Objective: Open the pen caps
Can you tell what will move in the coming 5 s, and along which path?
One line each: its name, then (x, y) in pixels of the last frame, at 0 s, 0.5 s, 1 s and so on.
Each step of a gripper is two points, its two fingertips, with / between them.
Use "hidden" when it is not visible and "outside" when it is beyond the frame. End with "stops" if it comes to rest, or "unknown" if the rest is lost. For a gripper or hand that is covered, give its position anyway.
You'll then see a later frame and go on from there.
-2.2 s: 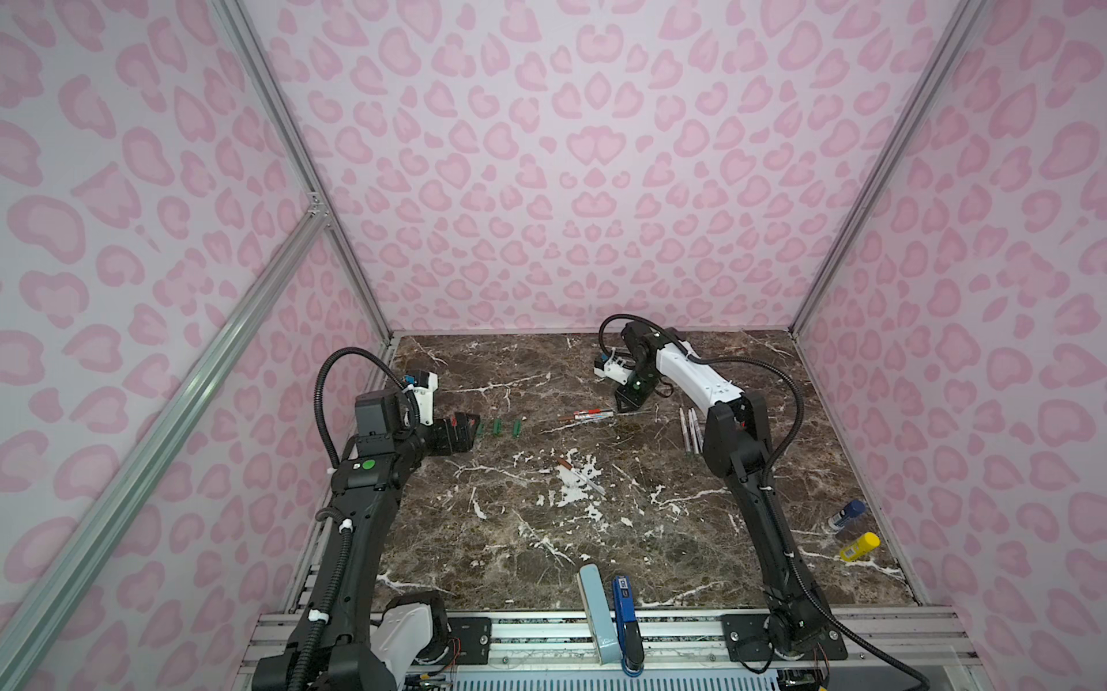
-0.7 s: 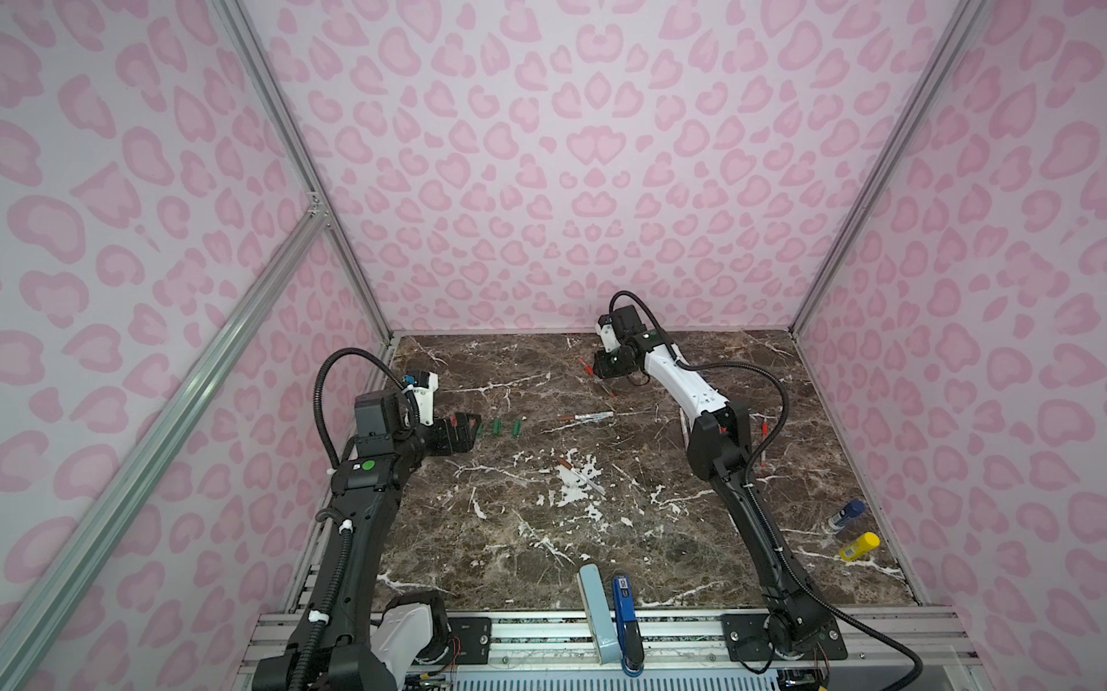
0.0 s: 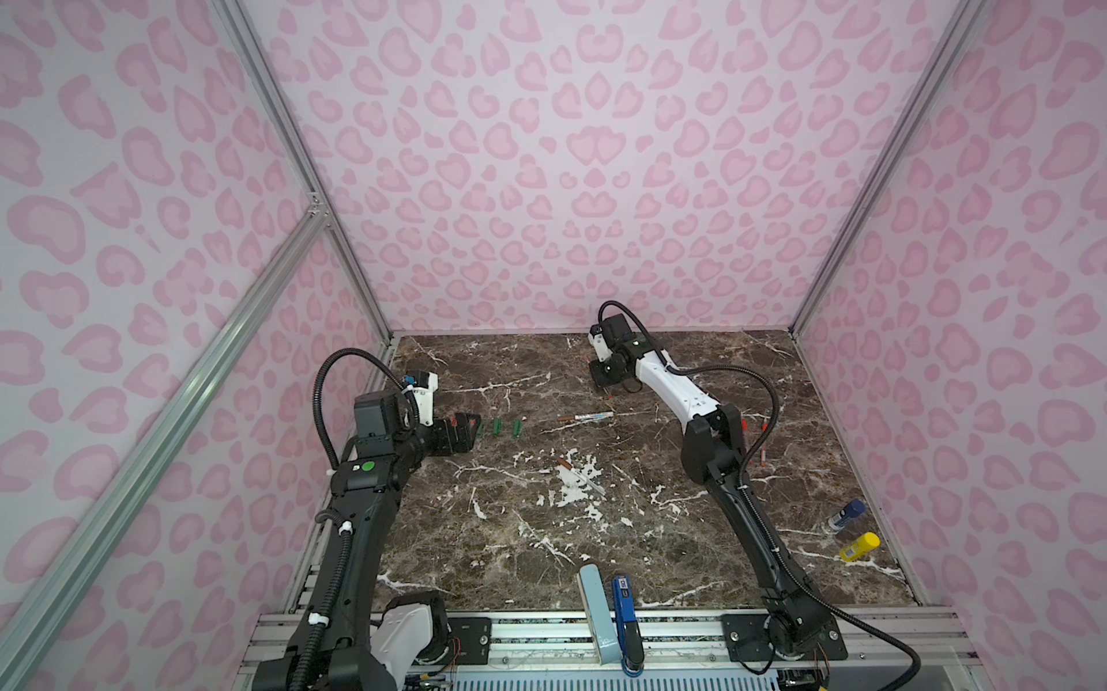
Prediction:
red pen: (611, 382) (633, 404) (643, 430) (599, 442) (554, 454) (540, 465) (537, 465) (549, 487) (600, 488) (660, 482) (710, 475)
red pen cap: (592, 368) hidden (637, 415) (589, 411) (541, 421) (526, 428) (523, 427) (510, 411) hidden hidden hidden
left gripper: (481, 416)/(474, 444) (481, 416)/(474, 444) (490, 415)/(480, 443) (510, 414)/(496, 438) (527, 413)/(512, 430) (531, 414)/(521, 425) (528, 416)/(522, 425) (514, 405)/(510, 414) (497, 405)/(494, 414) (481, 408)/(478, 418) (469, 409)/(466, 420)
right gripper: (593, 375)/(600, 385) (623, 397)/(628, 408) (638, 427)/(641, 437) (597, 442)/(600, 450) (550, 449)/(553, 456) (533, 454)/(537, 461) (524, 453)/(529, 461) (536, 475)/(541, 482) (588, 475)/(593, 483) (649, 469)/(653, 478) (699, 463)/(702, 472)

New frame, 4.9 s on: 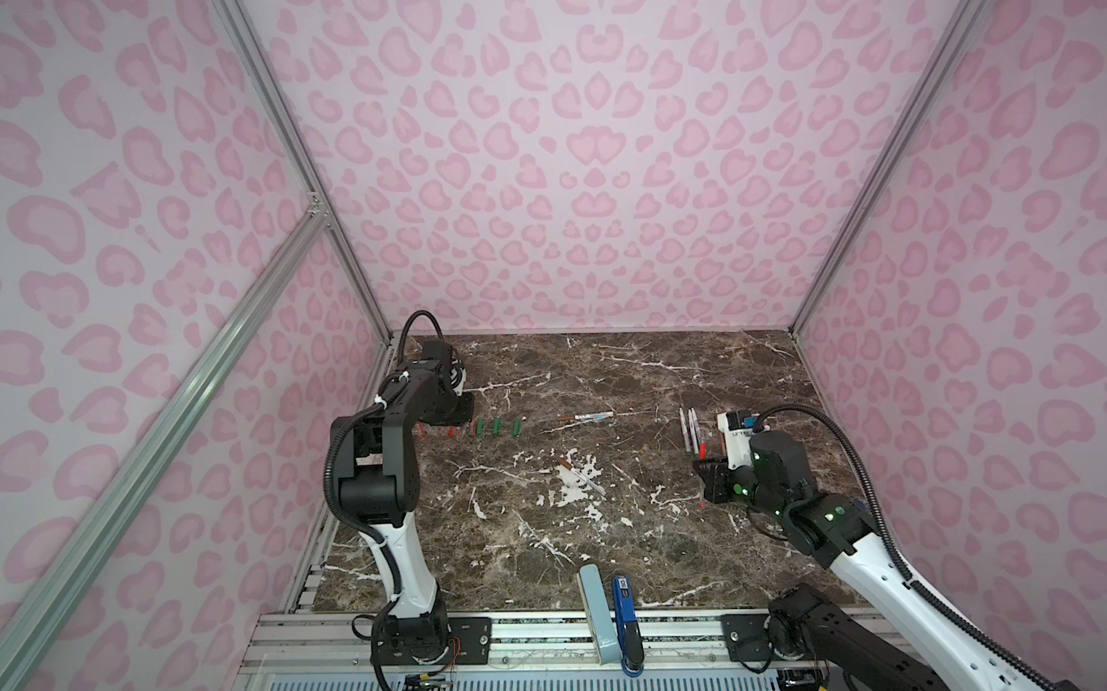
red pen: (707, 477) (718, 467) (729, 458) (739, 444) (747, 439) stops
left gripper: (469, 411)/(465, 422) (472, 403)/(468, 416) (475, 394)/(472, 411) (486, 413)/(481, 438) (491, 425)/(483, 454) stops
right gripper: (697, 465)/(701, 473) (706, 458)/(710, 466) (716, 451)/(719, 459) (729, 432)/(732, 442) (738, 422)/(742, 432) (747, 421)/(750, 434) (749, 413)/(754, 433) (716, 411)/(720, 435) (640, 427)/(647, 449) (576, 451)/(586, 472) (572, 463)/(584, 480)

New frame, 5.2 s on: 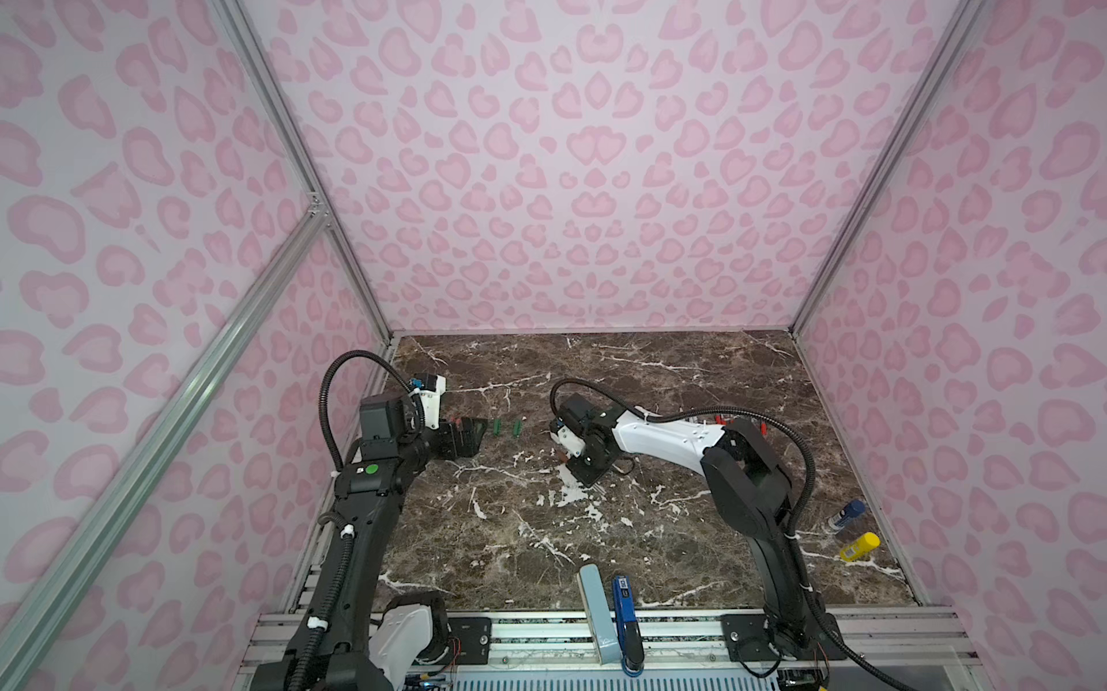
white marker pen: (583, 482) (585, 475) (538, 447) (527, 450) (516, 453) (511, 456) (539, 477) (599, 464) (668, 475) (704, 487) (713, 498)
brown pen cap: (567, 463) (567, 453) (524, 420) (514, 421) (504, 423) (499, 423) (490, 409) (482, 439) (475, 468) (472, 479) (472, 480)
left gripper: (488, 420)/(479, 453) (496, 420)/(483, 451) (514, 423)/(496, 449) (510, 419)/(496, 442) (506, 415)/(496, 435) (504, 415)/(498, 428) (495, 404)/(490, 414) (486, 434)/(482, 444) (482, 460)/(477, 469) stops
right gripper: (571, 468)/(583, 484) (579, 466)/(586, 477) (534, 444)/(540, 454) (524, 445)/(529, 456) (513, 447)/(518, 457) (505, 449)/(511, 459) (534, 477)/(541, 486) (595, 466)/(601, 476) (663, 475)/(667, 485) (699, 486)/(703, 497) (701, 492)/(706, 503)

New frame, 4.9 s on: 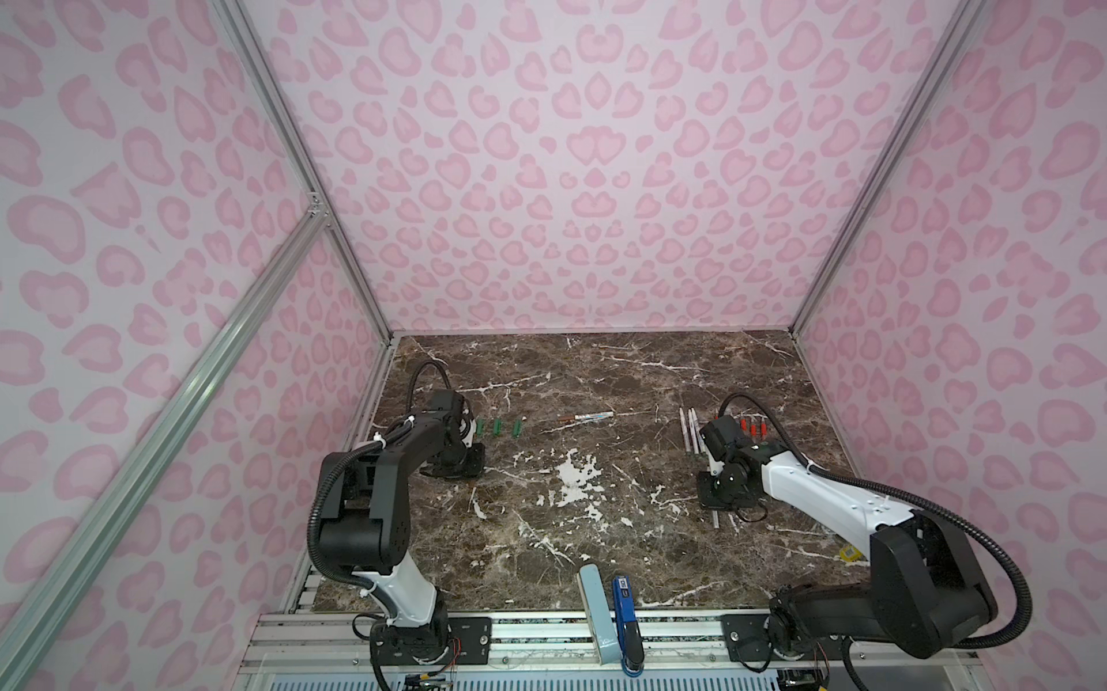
white marker pen: (590, 418) (590, 418) (590, 418) (590, 419) (591, 420) (591, 422) (591, 426) (590, 433) (587, 441) (573, 451) (526, 462)
brown pen cap: (567, 423) (567, 423) (567, 423) (567, 423) (567, 423) (567, 423) (568, 423) (569, 424) (571, 425) (561, 426) (515, 436)
left gripper: (483, 468)/(474, 479) (486, 451)/(483, 470) (484, 443)/(480, 468) (483, 441)/(477, 467) (483, 441)/(477, 469) (483, 442)/(476, 470) (483, 442)/(476, 472) (484, 441)/(476, 472) (486, 440)/(476, 471) (502, 437)/(486, 465) (507, 434)/(489, 458)
right gripper: (701, 492)/(706, 503) (702, 489)/(707, 504) (700, 475)/(706, 498) (685, 450)/(690, 475) (648, 432)/(650, 455) (610, 415)/(610, 436) (583, 406)/(583, 425) (580, 419)/(585, 435) (577, 432)/(586, 444) (565, 439)/(571, 449) (517, 452)/(523, 461)

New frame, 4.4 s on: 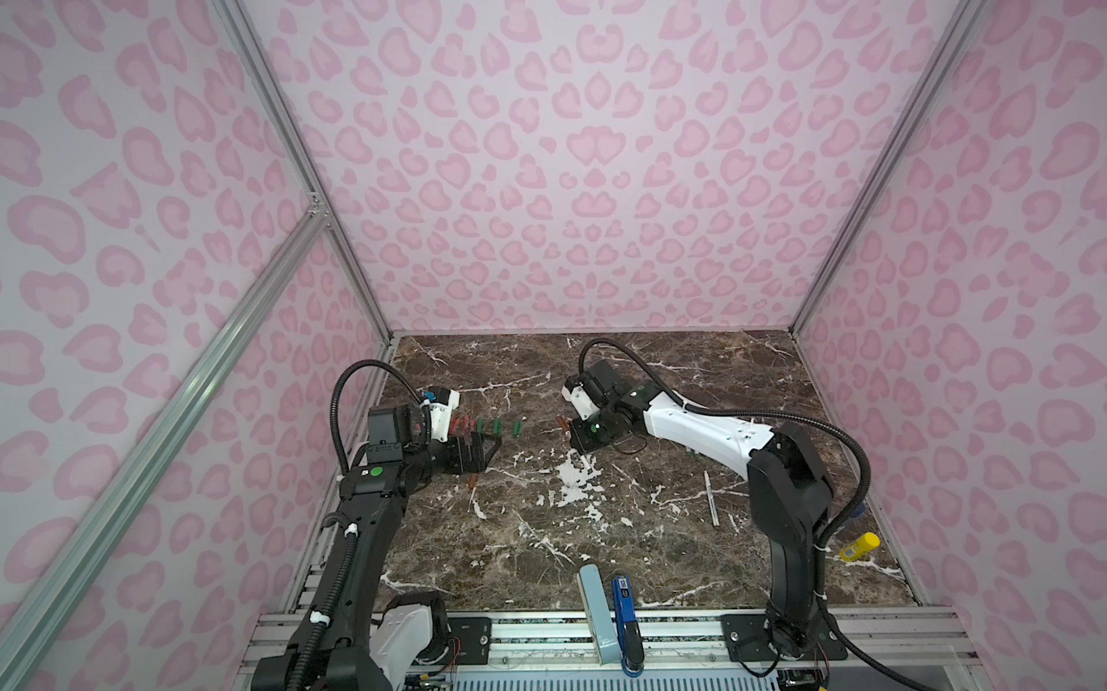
white marker pen: (579, 449) (532, 461) (508, 467) (503, 469) (504, 475) (518, 489) (559, 479) (625, 464) (669, 478) (687, 489) (695, 496)
brown pen cap: (567, 425) (521, 434) (498, 438) (495, 435) (490, 431) (483, 425) (484, 440) (489, 466) (486, 475) stops
left gripper: (502, 437)/(486, 466) (506, 435)/(488, 459) (506, 432)/(490, 452) (501, 430)/(491, 444) (496, 426)/(489, 437) (488, 421)/(481, 431) (489, 437)/(483, 447) (494, 462)/(489, 472) (491, 468)/(486, 479) (491, 463)/(486, 477) (490, 453)/(485, 476)
right gripper: (571, 437)/(578, 447) (524, 450)/(529, 459) (500, 458)/(505, 467) (497, 462)/(502, 471) (499, 470)/(504, 479) (513, 488)/(518, 495) (554, 480)/(558, 487) (620, 465)/(624, 474) (665, 478)/(669, 488) (682, 488)/(685, 499) (688, 493)/(692, 505)

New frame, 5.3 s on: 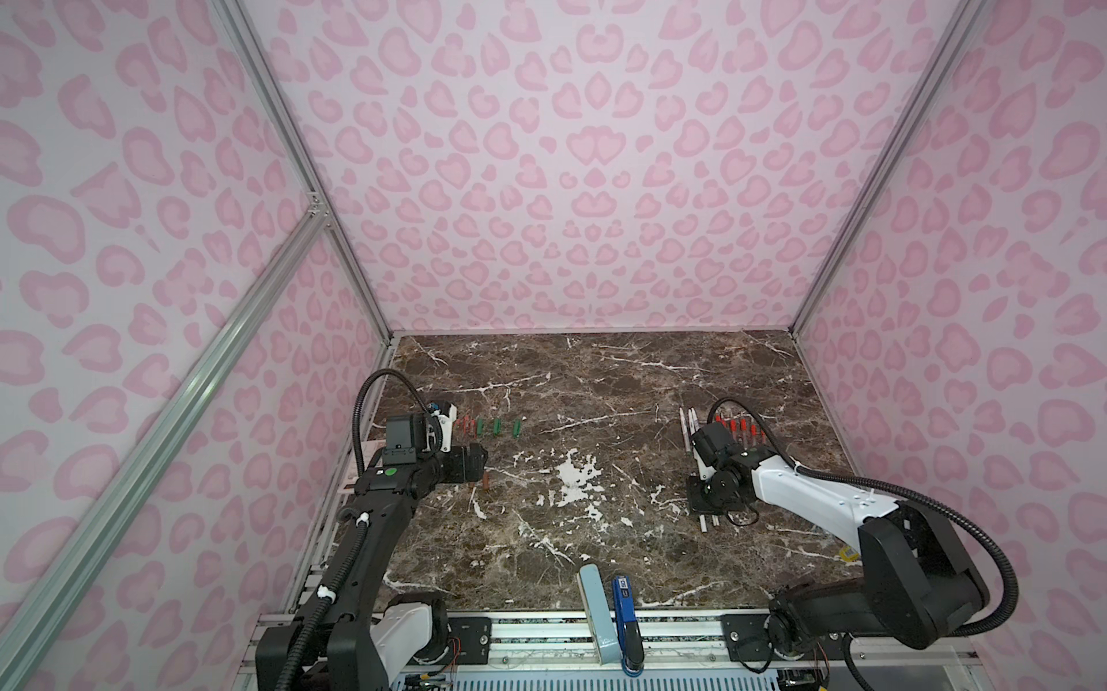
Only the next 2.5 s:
left gripper: (486, 449)/(481, 479) (480, 436)/(475, 465) (474, 422)/(469, 451) stops
right gripper: (690, 496)/(694, 510) (691, 477)/(695, 499) (692, 460)/(697, 487) (705, 451)/(706, 479) (717, 443)/(716, 470) (730, 435)/(725, 461)

